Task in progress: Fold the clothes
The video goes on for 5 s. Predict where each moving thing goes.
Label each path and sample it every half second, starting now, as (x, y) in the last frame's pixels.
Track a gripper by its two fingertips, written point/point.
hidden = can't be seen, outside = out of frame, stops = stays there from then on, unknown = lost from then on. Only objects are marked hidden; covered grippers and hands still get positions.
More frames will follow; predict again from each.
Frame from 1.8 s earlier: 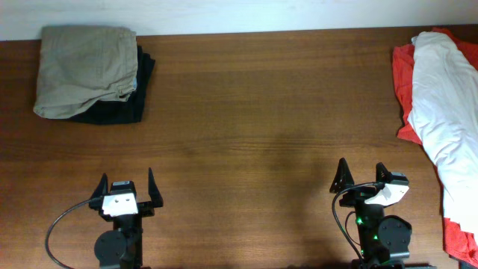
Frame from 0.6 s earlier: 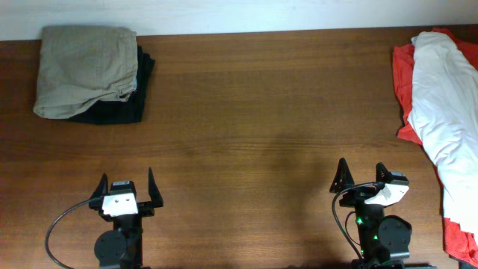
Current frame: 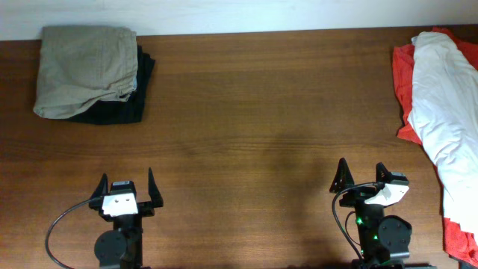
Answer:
robot's right gripper: (343, 160)/(378, 164) (343, 160)/(378, 164) (343, 160)/(378, 164) (343, 160)/(378, 164) (343, 160)/(378, 164) (343, 160)/(378, 164) (324, 165)/(347, 158) (368, 92)/(411, 99) (423, 71)/(462, 89) (447, 82)/outside (465, 99)/outside

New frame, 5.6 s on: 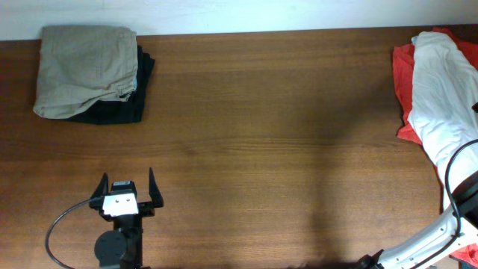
white t-shirt: (450, 120) (450, 120) (450, 120) (448, 114) (379, 106) (213, 98) stops
robot's right gripper: outside (466, 96)/outside (474, 107)/outside outside (359, 41)/(360, 41) (175, 112)/(187, 108) (262, 87)/(293, 92) (251, 78)/(278, 79) (243, 88)/(265, 87) (258, 90)/(264, 90) (275, 79)/(275, 79)

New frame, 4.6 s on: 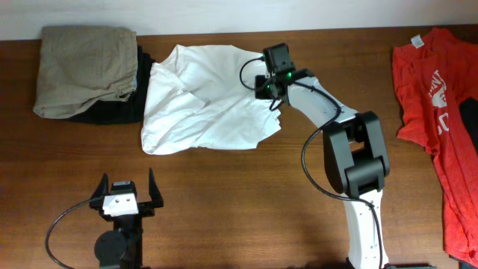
white t-shirt: (211, 99) (211, 99) (235, 94) (270, 111) (277, 114) stops
robot's left gripper: (107, 175)/(148, 170) (107, 175)/(148, 170) (107, 175)/(148, 170) (107, 175)/(148, 170) (107, 175)/(148, 170) (140, 157)/(181, 175) (163, 108)/(196, 143) (209, 94)/(238, 117) (220, 90)/(254, 105) (249, 98)/(278, 114) (246, 104)/(274, 119)
robot's right gripper: (262, 88)/(267, 88) (280, 86)/(280, 86) (349, 94)/(349, 94) (375, 122)/(375, 122) (382, 133)/(415, 155) (332, 119)/(365, 133) (327, 118)/(359, 131) stops

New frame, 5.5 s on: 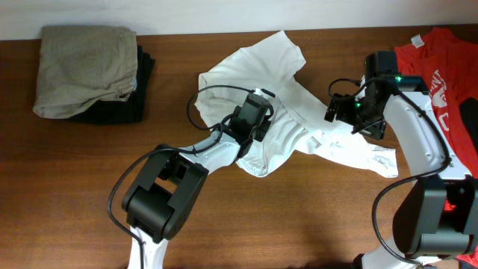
white t-shirt: (277, 114) (278, 112) (271, 116) (257, 126) (249, 133) (249, 133) (248, 133) (245, 134) (242, 134) stops
robot's left gripper: (254, 111)/(258, 113) (242, 105)/(242, 105) (195, 128)/(195, 128) (164, 154)/(164, 154) (155, 166)/(192, 165) (163, 169)/(198, 168) (177, 179)/(195, 179) (171, 179)/(183, 179) (168, 179)/(184, 178) stops
robot's right gripper: (327, 118)/(359, 131) (327, 118)/(359, 131) (327, 118)/(359, 131) (326, 109)/(358, 122) (318, 104)/(347, 117) (262, 99)/(292, 100) (264, 107)/(290, 107) (259, 106)/(278, 104) (249, 113)/(266, 111) (248, 114)/(262, 112) (244, 115)/(259, 113)

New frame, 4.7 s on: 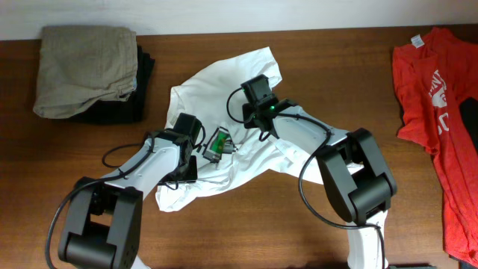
white t-shirt: (241, 134) (240, 134) (240, 134) (240, 134) (240, 134) (240, 134) (241, 134) (251, 133) (262, 140) (265, 145) (264, 145)
robot's left gripper: (167, 179)/(185, 178) (167, 180)/(185, 178) (166, 181)/(185, 180) (166, 181)/(185, 180) (166, 181)/(185, 180) (166, 181)/(185, 179) (166, 181)/(185, 179) (172, 179)/(177, 179) (139, 167)/(159, 162) (161, 181)/(190, 176) (196, 202)/(221, 206)
robot's right gripper: (249, 114)/(263, 112) (244, 114)/(259, 112) (254, 113)/(255, 113) (243, 115)/(259, 112) (243, 113)/(255, 112) (257, 110)/(257, 110) (265, 110)/(265, 110) (342, 101)/(342, 101) (411, 140)/(411, 140) (400, 137)/(400, 137) (397, 134)/(397, 134)

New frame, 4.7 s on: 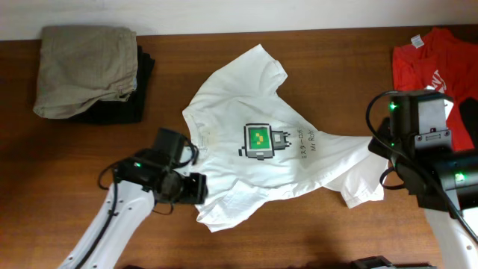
white t-shirt: (264, 145) (264, 145) (264, 145) (264, 145) (265, 141) (270, 150) (263, 201) (280, 183) (254, 132) (248, 129) (248, 129)
robot's left gripper: (184, 193)/(207, 193) (200, 205)/(224, 210) (207, 210)/(223, 214) (212, 215)/(214, 216) (214, 206)/(214, 206) (178, 153)/(178, 153) outside (111, 14)/(111, 14) (178, 11)/(193, 11) (172, 43)/(203, 45) (147, 46)/(192, 51)
robot's right gripper: (397, 134)/(397, 134) (397, 134)/(397, 134) (396, 132)/(396, 132) (392, 131)/(392, 131) (392, 126)/(392, 126) (421, 138)/(421, 138) outside outside (355, 27)/(372, 34) (359, 64)/(391, 75) (391, 50)/(436, 71)

